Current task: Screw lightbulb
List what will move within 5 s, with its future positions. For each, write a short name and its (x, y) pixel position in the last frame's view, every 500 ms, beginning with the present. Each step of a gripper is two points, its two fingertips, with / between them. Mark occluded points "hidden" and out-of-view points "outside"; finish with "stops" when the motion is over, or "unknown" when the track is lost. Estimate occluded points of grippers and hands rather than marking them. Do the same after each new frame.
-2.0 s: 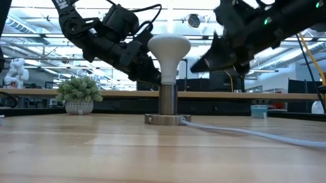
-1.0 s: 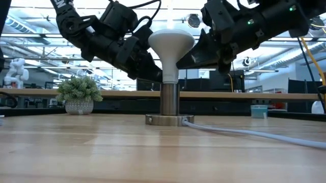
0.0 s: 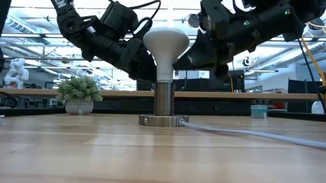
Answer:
white light bulb: (166, 55) (165, 55) (165, 54) (165, 55) (170, 55) (166, 74) (114, 89) (74, 98) (71, 99) stops
metal lamp socket base: (164, 106) (164, 106) (164, 106) (164, 106) (171, 106) (173, 106) stops
robot's left gripper: (173, 83)/(173, 83) (162, 90)/(162, 90) (155, 71)/(155, 71) (168, 79)/(168, 79) (165, 82)/(165, 82) (161, 80)/(161, 80) (164, 81)/(164, 81) (164, 77)/(164, 77) (137, 35)/(137, 35) (95, 48)/(95, 48) (62, 84)/(62, 84)
robot's right gripper: (174, 65)/(174, 65) (170, 60)/(170, 60) (155, 66)/(155, 66) (155, 67)/(155, 67) (170, 79)/(170, 79) (191, 79)/(191, 79) (187, 78)/(187, 78) (198, 80)/(198, 80) (221, 53)/(221, 53) (222, 49)/(222, 49) (222, 50)/(222, 50)

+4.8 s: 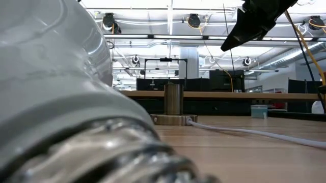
robot's left gripper: (74, 64)/(74, 64) (54, 98)/(54, 98) (58, 93)/(58, 93) (65, 88)/(65, 88) (75, 74)/(75, 74) stops
robot's right gripper: (222, 49)/(222, 49) (222, 49)/(222, 49) (222, 49)/(222, 49) (222, 50)/(222, 50) (222, 49)/(222, 49) (218, 53)/(218, 53) (222, 74)/(222, 74) (245, 64)/(245, 64) (262, 41)/(262, 41) (262, 33)/(262, 33) (263, 34)/(263, 34)

